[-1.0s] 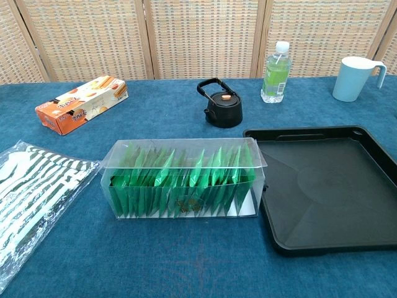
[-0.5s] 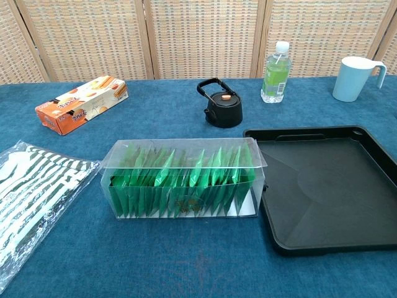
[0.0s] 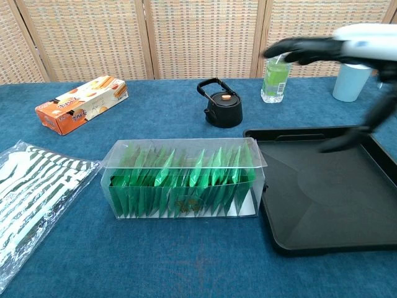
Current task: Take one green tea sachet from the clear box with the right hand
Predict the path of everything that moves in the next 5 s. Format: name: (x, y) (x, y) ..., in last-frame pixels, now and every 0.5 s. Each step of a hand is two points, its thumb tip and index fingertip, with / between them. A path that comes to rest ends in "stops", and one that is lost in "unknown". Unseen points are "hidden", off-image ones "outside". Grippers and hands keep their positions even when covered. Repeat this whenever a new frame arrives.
clear plastic box with hinged lid: (184, 178) (184, 178) (183, 178) (182, 171) (181, 155) (183, 162) stops
right robot hand: (319, 149)/(263, 55) (235, 168)/(187, 93) (199, 173)/(159, 114) (190, 146)/(162, 111) (191, 95)/(171, 69) (203, 91)/(184, 64) (204, 133)/(166, 102) (233, 155)/(191, 130) (237, 168)/(197, 144) (230, 171)/(205, 155) (228, 169)/(212, 161)

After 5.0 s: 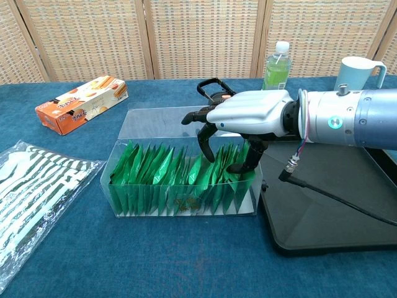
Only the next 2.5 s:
small bunch of green tea sachets: (218, 179) (219, 178) (219, 161) (241, 94) (328, 88) (354, 154)
green tea sachet: (230, 179) (230, 178) (232, 166) (239, 154) (233, 151) (233, 151)
right robot hand: (228, 169)/(212, 161) (224, 162)/(219, 159) (222, 144)/(218, 141) (251, 67)/(244, 60) (339, 61)/(334, 55) (370, 122)/(346, 110)

